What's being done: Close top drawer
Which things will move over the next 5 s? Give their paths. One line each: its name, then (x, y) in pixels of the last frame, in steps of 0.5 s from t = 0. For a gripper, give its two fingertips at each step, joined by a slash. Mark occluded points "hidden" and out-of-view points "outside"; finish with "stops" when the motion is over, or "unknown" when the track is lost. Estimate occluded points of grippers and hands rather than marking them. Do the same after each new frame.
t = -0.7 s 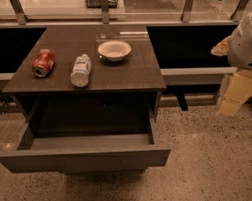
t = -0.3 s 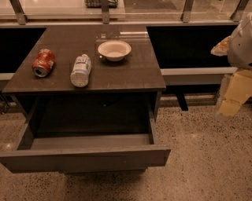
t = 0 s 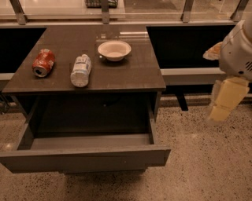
gray top drawer: (88, 130) (88, 130) (88, 130) (88, 130) (88, 130) (88, 130) (88, 130) (88, 129) (89, 126) (89, 119) (90, 113)
gripper with yellow fingers: (204, 56)/(213, 122) (164, 104)/(167, 140) (146, 138)/(147, 153) (140, 155)/(141, 161) (139, 157)/(139, 163) (137, 160)/(137, 165) (134, 162)/(135, 168) (132, 162)/(133, 168) (131, 156)/(131, 161) (132, 147)/(132, 152) (132, 142)/(132, 147)

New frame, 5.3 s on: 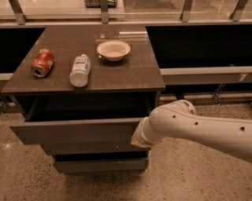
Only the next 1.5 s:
gray top drawer: (90, 109) (91, 105) (91, 103) (92, 102)
gripper with yellow fingers: (132, 139)/(132, 143) (131, 139)/(131, 144) (131, 137)/(131, 141) (132, 127)/(132, 131)

